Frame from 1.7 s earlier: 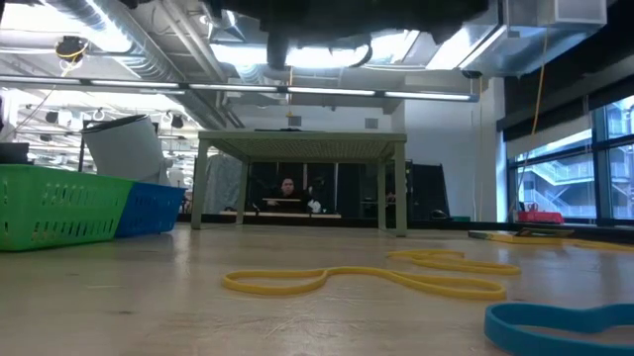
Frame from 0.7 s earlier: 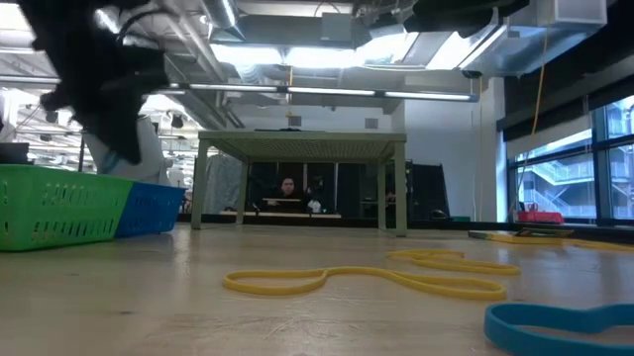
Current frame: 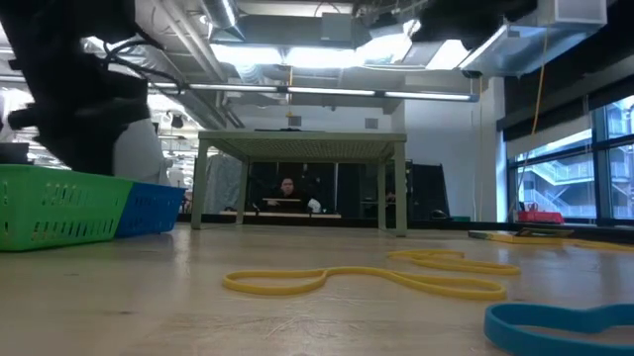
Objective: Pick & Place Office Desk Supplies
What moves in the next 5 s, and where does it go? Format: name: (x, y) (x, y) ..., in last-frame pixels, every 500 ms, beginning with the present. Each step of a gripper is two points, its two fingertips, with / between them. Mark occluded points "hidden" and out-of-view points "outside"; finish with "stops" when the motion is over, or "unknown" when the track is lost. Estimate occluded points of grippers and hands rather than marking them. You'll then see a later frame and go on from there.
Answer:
robot's left gripper: (100, 188)/(110, 190) (117, 152)/(128, 153) (185, 104)/(195, 97) (220, 67)/(228, 55) (224, 62)/(232, 49) (245, 55)/(253, 44) (314, 32)/(325, 14) outside outside outside outside
robot's right gripper: (422, 24)/(413, 42) (570, 121)/(549, 143) outside outside outside (520, 153)/(519, 153) outside outside outside outside outside

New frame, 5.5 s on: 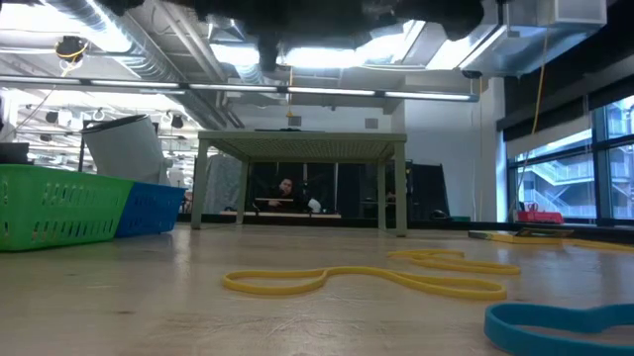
yellow rubber band: (602, 244) (602, 244) (602, 244) (602, 244) (602, 244) (602, 244) (602, 244) (602, 244) (602, 244) (588, 238) (498, 200)
robot's left gripper: (373, 19)/(374, 19) (196, 113)/(197, 113) (119, 169)/(119, 169) (119, 191)/(121, 191) (116, 189)/(124, 190) (112, 171)/(125, 172) (200, 80)/(212, 71) (255, 4)/outside (268, 29)/(277, 13) (277, 12)/outside (280, 35)/(288, 21)
robot's right gripper: outside/(396, 15) outside/(412, 11) outside/(412, 11) (487, 54)/(463, 83) (537, 133)/(521, 146) (584, 171)/(591, 167) (581, 198)/(601, 191) (578, 233)/(606, 227) (579, 251)/(591, 249) (574, 245)/(574, 245) (463, 157)/(463, 157)

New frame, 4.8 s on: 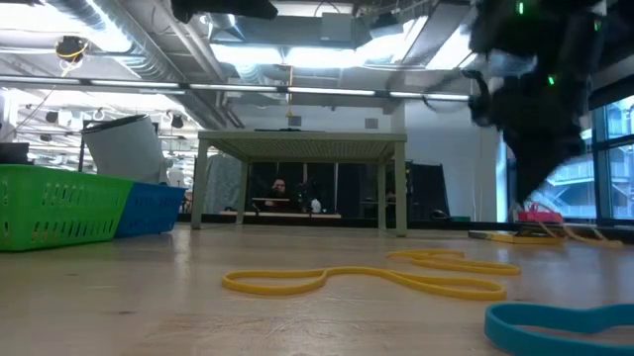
yellow rubber band: (566, 228) (397, 156) (382, 147) (367, 139) (353, 130) (349, 126) (363, 139) (285, 141) (182, 122) hidden hidden
robot's left gripper: (277, 14)/outside (303, 40)/(314, 28) (325, 32)/(336, 11) (380, 50)/(388, 28) (375, 67)/(378, 47) (376, 64)/(376, 63) (377, 65)/(377, 65) (290, 79)/(290, 79) (194, 45)/(194, 45) (141, 95)/(142, 95) (109, 146)/(109, 146)
robot's right gripper: (519, 202)/(519, 202) (408, 82)/(408, 83) (378, 29)/(377, 29) (368, 42)/(368, 43) (367, 22)/(367, 22) (367, 22)/(367, 23) (373, 13)/(361, 32) outside/(376, 37) (422, 5)/(395, 45) stops

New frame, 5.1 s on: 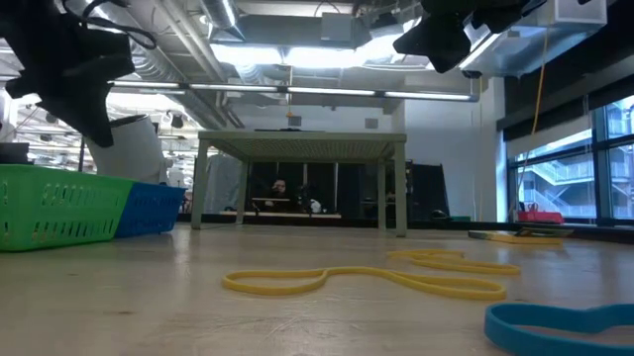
yellow Crayola crayon box: (520, 236) (520, 236) (520, 236) (520, 236) (522, 236) (530, 236) (516, 220) (485, 188) (392, 91) (379, 73) (391, 80)
robot's left gripper: (108, 146)/(110, 146) (105, 150)/(115, 149) (201, 83)/(206, 70) (221, 38)/(223, 22) (220, 38)/(223, 22) (220, 38)/(222, 22) (222, 42)/(223, 28) (266, 63)/(266, 53) (317, 34)/(310, 8) (363, 12)/outside (391, 48)/(397, 31)
robot's right gripper: (426, 9)/(397, 49) (434, 31)/(408, 69) (517, 182)/(523, 180) (516, 207)/(526, 198) (532, 242)/(534, 224) (537, 238)/(537, 236) (528, 224)/(528, 224) (511, 149)/(511, 149) (441, 48)/(440, 48) (433, 37)/(432, 37) (440, 31)/(439, 32)

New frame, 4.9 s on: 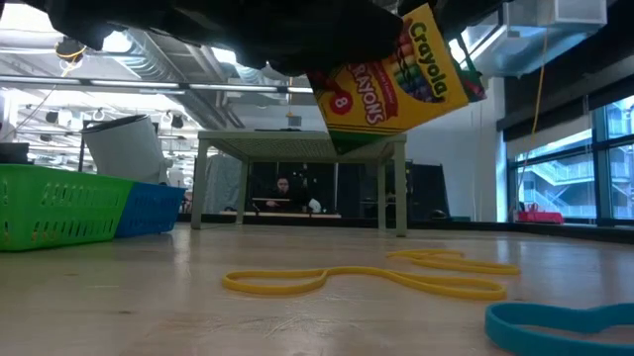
yellow Crayola crayon box: (391, 81) (389, 77) (399, 86) (402, 89) (393, 83) (389, 80) (383, 77) (351, 64) (313, 44) hidden (40, 71)
robot's left gripper: (392, 45)/(397, 28) (384, 74)/(387, 61) (396, 28)/(401, 14) (398, 6)/(407, 4) (385, 76)/(393, 76) (391, 76)/(392, 76) (391, 77)/(392, 76) (384, 74)/(386, 72) outside outside (69, 71)/(69, 69)
robot's right gripper: (440, 31)/(439, 32) (440, 31)/(439, 32) (444, 33)/(443, 34) (440, 38)/(439, 39) (442, 36)/(441, 36) (440, 40)/(438, 41) (457, 36)/(427, 56) (520, 20)/(465, 56) outside/(504, 41) outside/(508, 36) outside/(497, 40)

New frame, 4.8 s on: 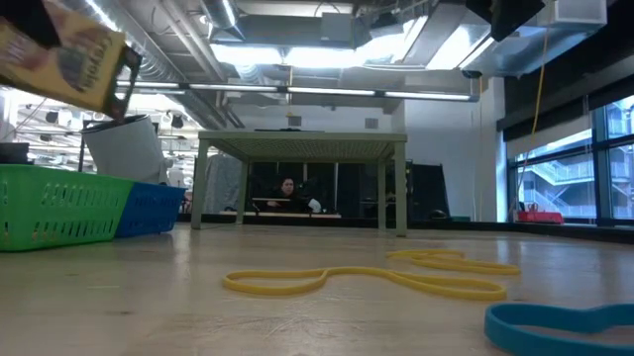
yellow Crayola crayon box: (59, 56) (20, 86) hidden hidden hidden hidden hidden hidden hidden hidden hidden
robot's left gripper: (51, 45)/(50, 41) outside outside outside outside outside outside outside outside (270, 78)/(271, 66) (280, 164)/(278, 150)
robot's right gripper: outside/(498, 39) outside/(496, 40) (531, 2)/(485, 39) (530, 2)/(485, 39) outside/(494, 36) outside/(492, 30) (535, 1)/(490, 41) (541, 29)/(499, 58) (627, 101)/(574, 124) (594, 128)/(541, 152) (518, 140)/(487, 155)

